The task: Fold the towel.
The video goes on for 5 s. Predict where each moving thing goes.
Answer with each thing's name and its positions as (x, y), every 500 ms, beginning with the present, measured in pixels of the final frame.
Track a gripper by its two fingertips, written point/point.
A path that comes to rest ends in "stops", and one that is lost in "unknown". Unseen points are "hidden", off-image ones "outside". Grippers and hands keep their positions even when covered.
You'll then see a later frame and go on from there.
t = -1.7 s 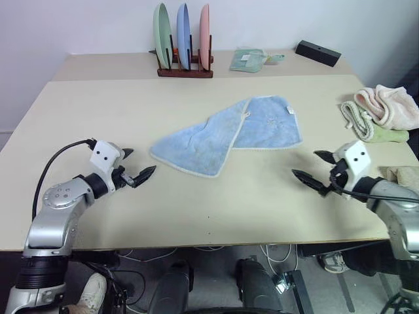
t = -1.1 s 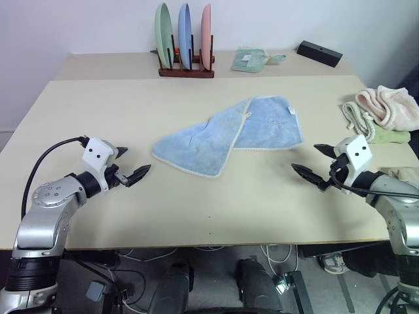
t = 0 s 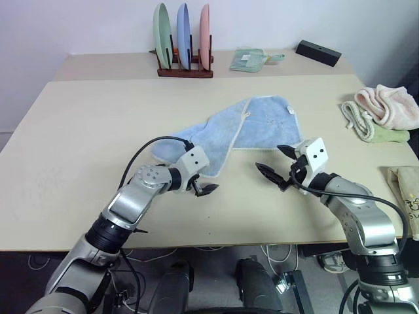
light blue towel: (229, 135) (223, 140) (213, 147) (190, 158) (187, 158) (176, 163) (166, 168) (164, 169) (181, 145) (192, 92) (196, 96)
left gripper: (204, 166)/(219, 185) (181, 176)/(189, 186) (154, 186)/(156, 188) (121, 194)/(123, 196) (134, 197)/(136, 199) (119, 205)/(121, 207) (104, 214)/(106, 216) (105, 217)/(107, 219) (116, 160)/(117, 162) (116, 74)/(116, 76) (111, 94)/(112, 96)
right gripper: (277, 146)/(255, 163) (279, 144)/(257, 162) (281, 137)/(259, 157) (271, 111)/(258, 139) (233, 109)/(233, 137) (224, 106)/(224, 135) (215, 104)/(216, 133) (211, 115)/(213, 127) (245, 104)/(245, 108) (283, 63)/(283, 67) (295, 90)/(294, 93)

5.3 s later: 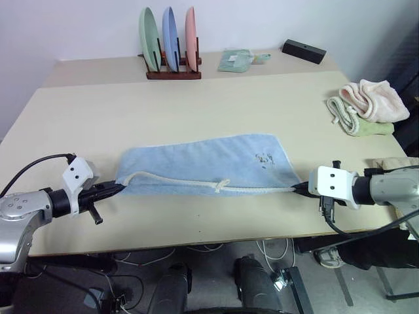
light blue towel: (209, 167) (207, 168) (205, 168) (204, 168) (204, 168) (208, 168) (208, 167) (208, 167) (214, 166) (231, 167) (236, 169)
left gripper: (124, 185)/(126, 187) (123, 175)/(124, 177) (125, 169)/(126, 171) (114, 166)/(132, 177) (101, 148)/(126, 155) (130, 135)/(154, 149) (179, 148)/(195, 173) (193, 159)/(207, 187) (192, 161)/(207, 188) (191, 159)/(207, 186) (191, 156)/(207, 182)
right gripper: (293, 186)/(293, 189) (287, 157)/(288, 159) (277, 140)/(278, 143) (279, 124)/(275, 147) (296, 106)/(284, 134) (312, 124)/(290, 140) (307, 161)/(286, 160) (286, 170)/(277, 160) (295, 168)/(292, 163) (301, 171)/(298, 170) (279, 176)/(273, 182)

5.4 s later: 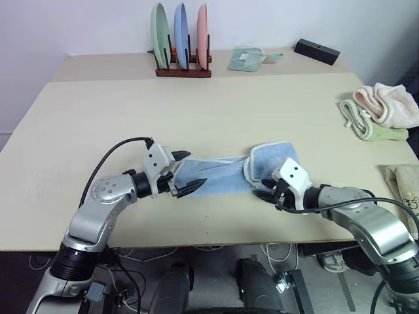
light blue towel: (241, 171) (241, 171) (241, 171) (241, 171) (241, 171) (239, 170) (227, 168) (216, 166) (214, 167) stops
left gripper: (191, 153)/(208, 179) (187, 155)/(205, 180) (185, 168)/(204, 192) (169, 200)/(190, 206) (172, 191)/(182, 190) (177, 176)/(178, 173) (211, 174)/(213, 174) (242, 172)/(244, 174) (230, 168)/(232, 170) (218, 163)/(220, 165) (208, 160)/(210, 162)
right gripper: (261, 181)/(252, 192) (278, 153)/(276, 157) (270, 163)/(268, 165) (260, 135)/(248, 160) (255, 137)/(240, 165) (252, 141)/(237, 169) (255, 141)/(241, 169) (259, 140)/(245, 169) (249, 149)/(237, 168) (233, 160)/(227, 169) (224, 168)/(221, 171)

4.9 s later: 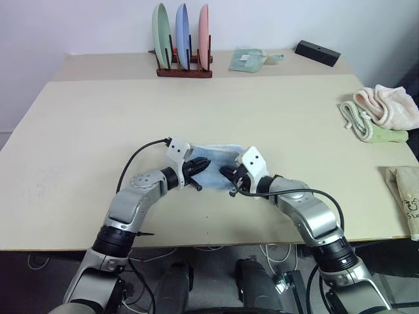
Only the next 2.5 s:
light blue towel: (211, 167) (211, 167) (214, 165) (224, 157) (285, 156) (346, 156)
left gripper: (209, 159)/(211, 162) (188, 159)/(190, 162) (177, 159)/(180, 163) (189, 157)/(192, 161) (209, 154)/(212, 158) (226, 152)/(229, 156)
right gripper: (221, 167)/(219, 170) (241, 162)/(229, 166) (249, 163)/(234, 164) (244, 157)/(240, 154) (298, 163)/(296, 159) (358, 171)/(355, 158)

